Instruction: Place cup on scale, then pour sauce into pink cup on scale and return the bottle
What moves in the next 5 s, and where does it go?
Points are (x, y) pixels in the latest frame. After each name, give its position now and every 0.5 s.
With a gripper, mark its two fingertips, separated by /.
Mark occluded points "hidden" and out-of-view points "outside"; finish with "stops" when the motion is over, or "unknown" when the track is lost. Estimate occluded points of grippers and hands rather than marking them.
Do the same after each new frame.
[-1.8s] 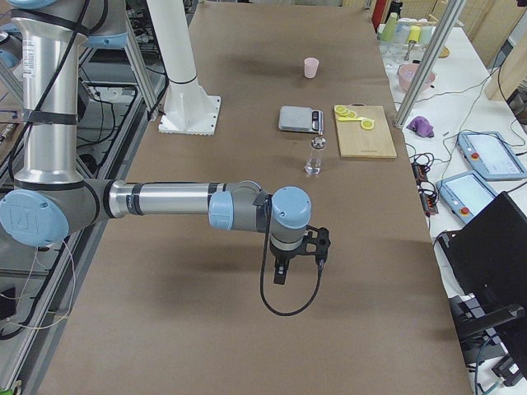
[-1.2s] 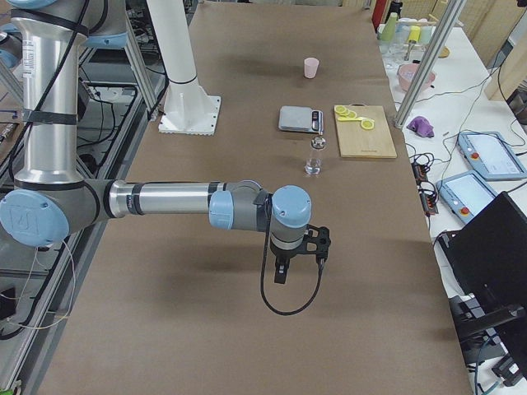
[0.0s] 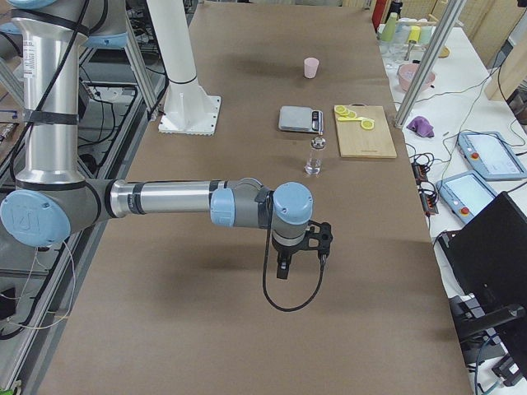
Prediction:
robot's left gripper: outside outside outside outside outside/(312, 4) (310, 22)/(313, 30) (309, 40)/(312, 48) (309, 49)/(312, 57) (309, 54)/(312, 62) (310, 57)/(312, 65) (310, 60)/(312, 65)

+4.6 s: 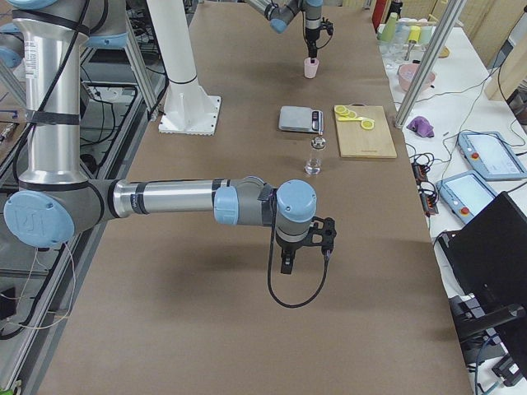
pink plastic cup: (311, 67) (311, 67) (310, 67) (310, 67) (313, 64) (313, 67) (307, 81) (302, 95) (297, 103) stops
robot's left gripper: (310, 58)/(312, 65) (310, 61)/(311, 66) (309, 62)/(310, 66) (308, 64)/(308, 64) (308, 61)/(308, 61) (313, 60)/(313, 60) (305, 73)/(305, 74) (299, 90)/(299, 90) (294, 99)/(294, 99) stops

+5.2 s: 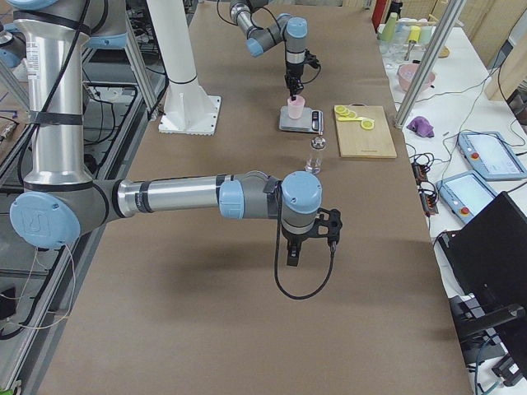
robot's left gripper: (293, 101)/(293, 102) (290, 96)/(297, 103) (293, 81)/(301, 88) (294, 67)/(302, 74) (297, 59)/(304, 66) (298, 57)/(305, 64) (298, 58)/(305, 66) stops
robot's right gripper: (296, 229)/(293, 258) (296, 229)/(293, 258) (305, 213)/(305, 242) (309, 152)/(316, 178) (306, 117)/(312, 138) (299, 116)/(302, 134) (293, 123)/(296, 139) (294, 136)/(297, 152) (295, 146)/(299, 161) (298, 150)/(303, 164) (302, 151)/(307, 165)

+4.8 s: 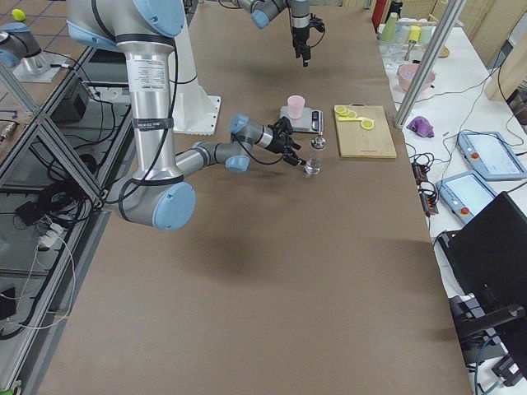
robot's right gripper: (300, 150)/(305, 163) (305, 153)/(310, 167) (308, 152)/(313, 165) (315, 151)/(320, 165) (319, 148)/(324, 162) (319, 149)/(324, 162) (318, 149)/(323, 162) (317, 150)/(322, 163) (315, 151)/(320, 165) (315, 151)/(319, 164) (316, 149)/(320, 160)

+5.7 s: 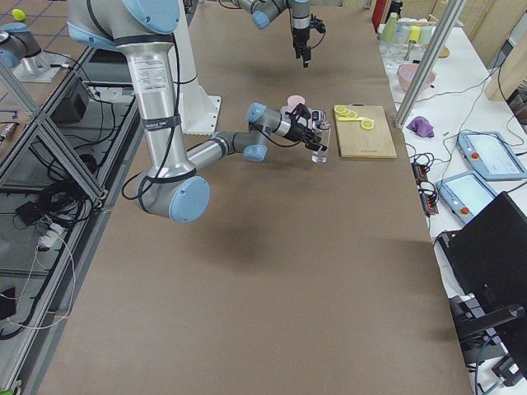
clear glass sauce bottle: (321, 141) (322, 128) (323, 116) (323, 114) (322, 115) (321, 116) (318, 117) (313, 118) (311, 119) stops
robot's left gripper: (298, 61)/(305, 69) (299, 61)/(306, 69) (299, 61)/(305, 70) (299, 61)/(306, 69) (301, 59)/(308, 67) (305, 51)/(311, 60) (307, 42)/(311, 50) (308, 36)/(312, 45) stops
robot's right gripper: (321, 142)/(326, 150) (322, 127)/(328, 134) (323, 116)/(329, 124) (321, 116)/(329, 122) (323, 121)/(332, 124) (320, 123)/(328, 123) (318, 123)/(325, 121) (313, 125)/(319, 120) (311, 128)/(316, 121) (309, 126)/(313, 118) (310, 123)/(313, 112)

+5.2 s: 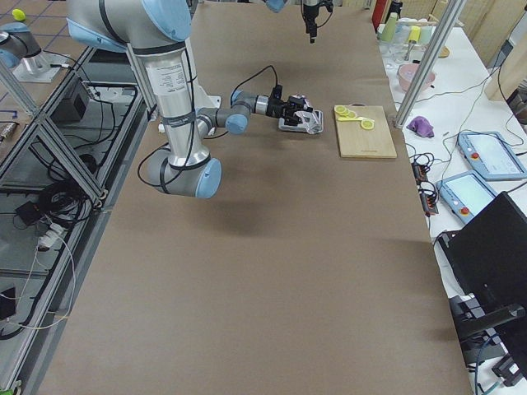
clear glass sauce bottle: (307, 118) (307, 116) (307, 115) (307, 114) (307, 114) (307, 114) (309, 113) (314, 110) (318, 119) (323, 134) (328, 148)
robot's right gripper: (311, 120)/(313, 110) (312, 119)/(314, 107) (313, 119)/(314, 107) (312, 118)/(313, 105) (311, 116)/(312, 104) (309, 119)/(312, 109) (310, 117)/(313, 110) (315, 114)/(319, 111) (322, 123)/(327, 124) (332, 135)/(337, 142) (334, 146)/(337, 156)

